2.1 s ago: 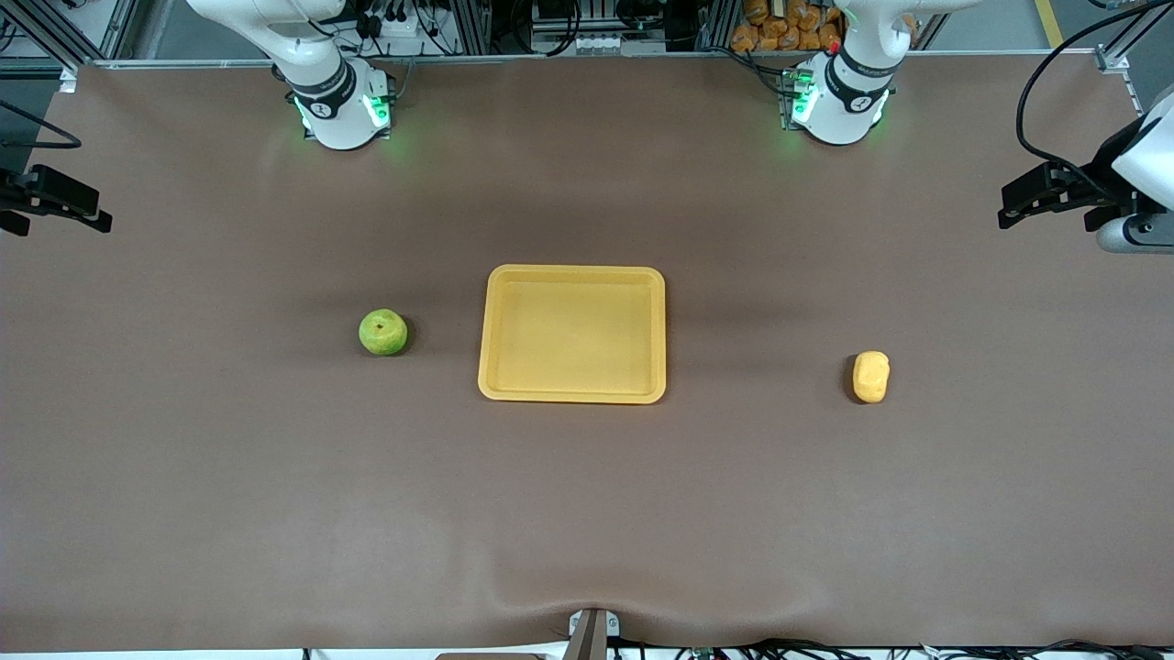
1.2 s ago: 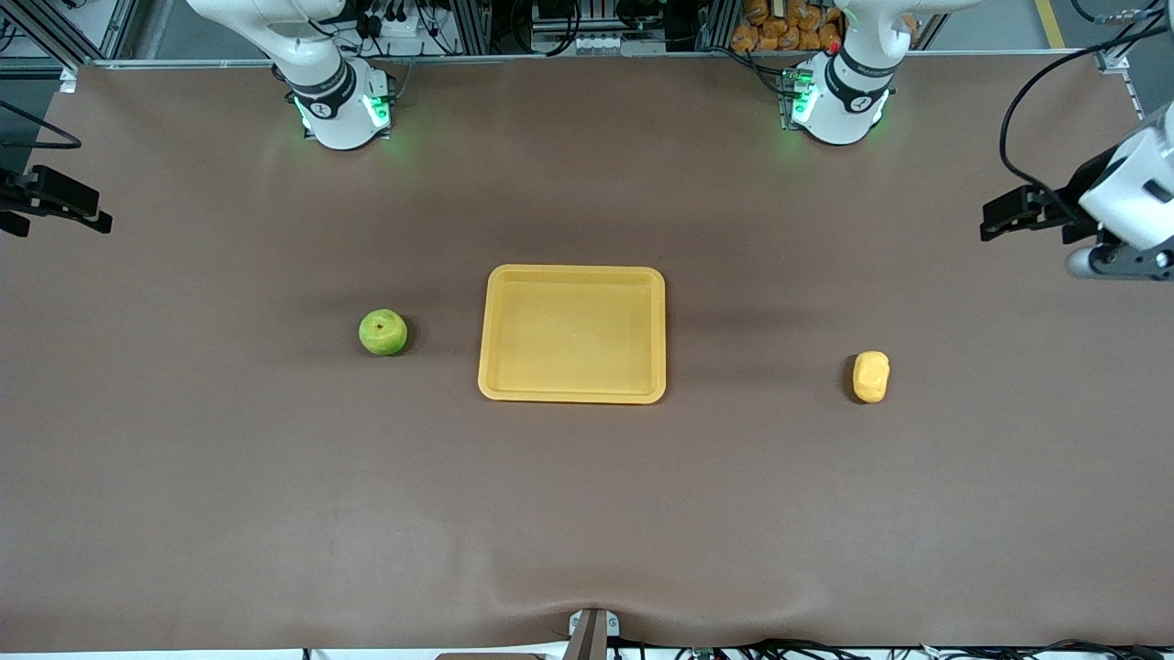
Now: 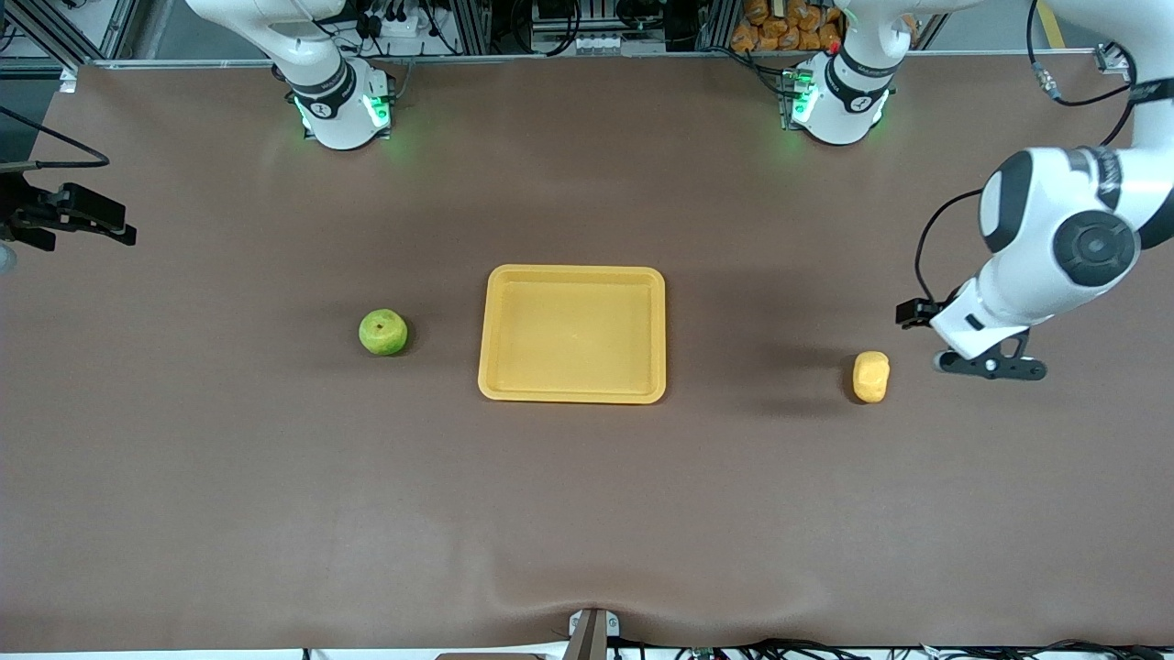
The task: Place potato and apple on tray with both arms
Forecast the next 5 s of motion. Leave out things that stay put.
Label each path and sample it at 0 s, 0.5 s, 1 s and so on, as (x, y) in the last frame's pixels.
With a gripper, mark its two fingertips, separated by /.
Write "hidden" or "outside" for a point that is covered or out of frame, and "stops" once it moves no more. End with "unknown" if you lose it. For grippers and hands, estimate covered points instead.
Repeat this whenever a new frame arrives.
yellow potato: (871, 376) (871, 376) (871, 376) (871, 378) (871, 382) (869, 388) (857, 390) (811, 381) hidden hidden hidden
robot's left gripper: (912, 328)/(973, 332) (881, 357)/(936, 361) (863, 372)/(913, 375) (857, 376)/(906, 378) (855, 377)/(898, 379) (861, 384)/(886, 384) (849, 397)/(870, 396) (775, 378)/(796, 374) (676, 346)/(697, 340) (617, 350)/(635, 345) (614, 352)/(633, 347)
robot's right gripper: (58, 244)/(132, 238) (79, 266)/(149, 262) (91, 275)/(160, 271) (121, 292)/(186, 288) (182, 304)/(239, 300) (212, 307)/(267, 305) (261, 314)/(315, 314) (288, 321)/(340, 321) (318, 333)/(369, 333) (355, 329)/(404, 330) (357, 328)/(405, 329)

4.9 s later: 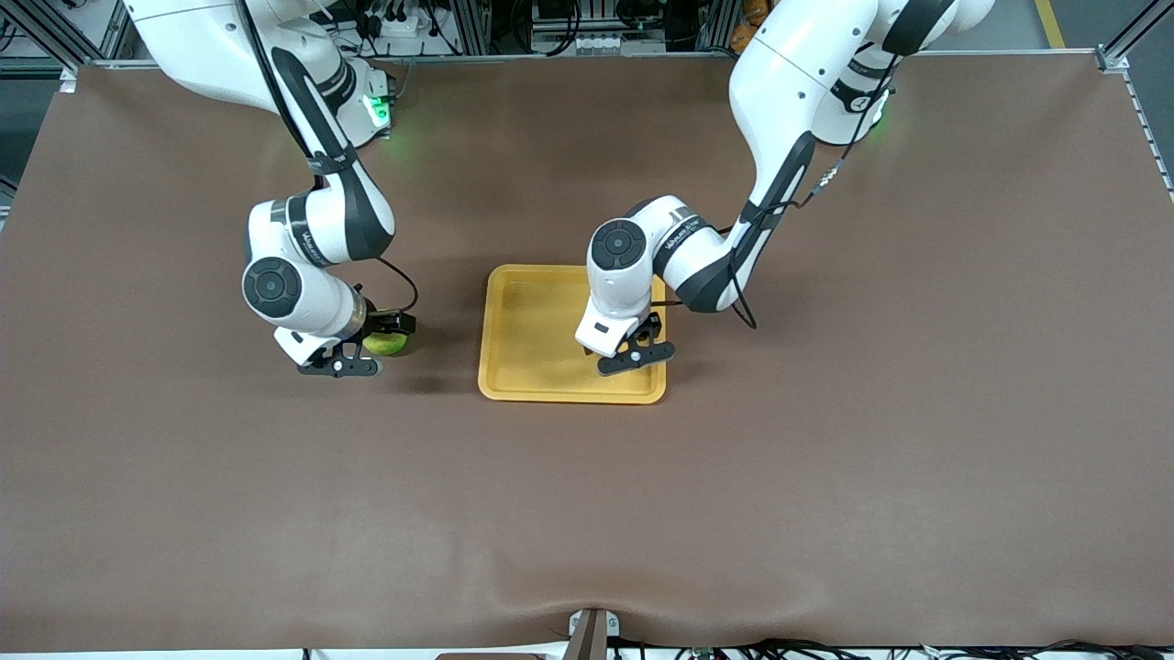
green apple: (383, 332) (383, 332) (383, 332) (384, 332) (405, 325) (455, 316) (490, 313) (508, 318) (515, 324) stops
robot's left gripper: (613, 353)/(632, 347) (617, 352)/(639, 345) (609, 356)/(656, 341) (701, 384)/(752, 358) (867, 381)/(926, 353) (957, 318)/(1026, 298) (1002, 263)/(1080, 262) (1006, 212)/(1087, 222) (994, 207)/(1074, 216) stops
robot's right gripper: (356, 329)/(405, 330) (357, 331)/(405, 332) (358, 331)/(403, 332) (360, 332)/(401, 334) (380, 323)/(423, 327) (434, 308)/(477, 315) (471, 303)/(514, 312) (491, 309)/(532, 319) (495, 316)/(535, 327) stops

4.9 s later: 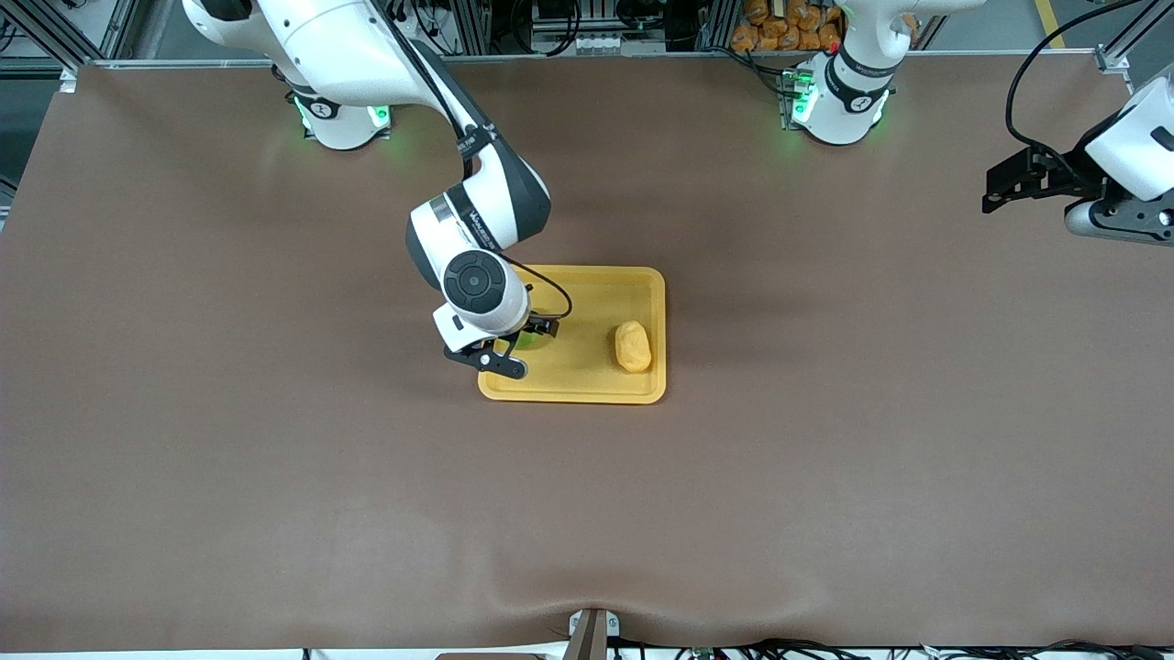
robot's right gripper: (493, 314)/(541, 328) (457, 318)/(509, 337) (372, 339)/(427, 363) (260, 334)/(318, 355) (169, 295)/(231, 312) (80, 240)/(146, 259) (51, 212)/(122, 220) (55, 203)/(132, 211) (21, 201)/(99, 210) stops

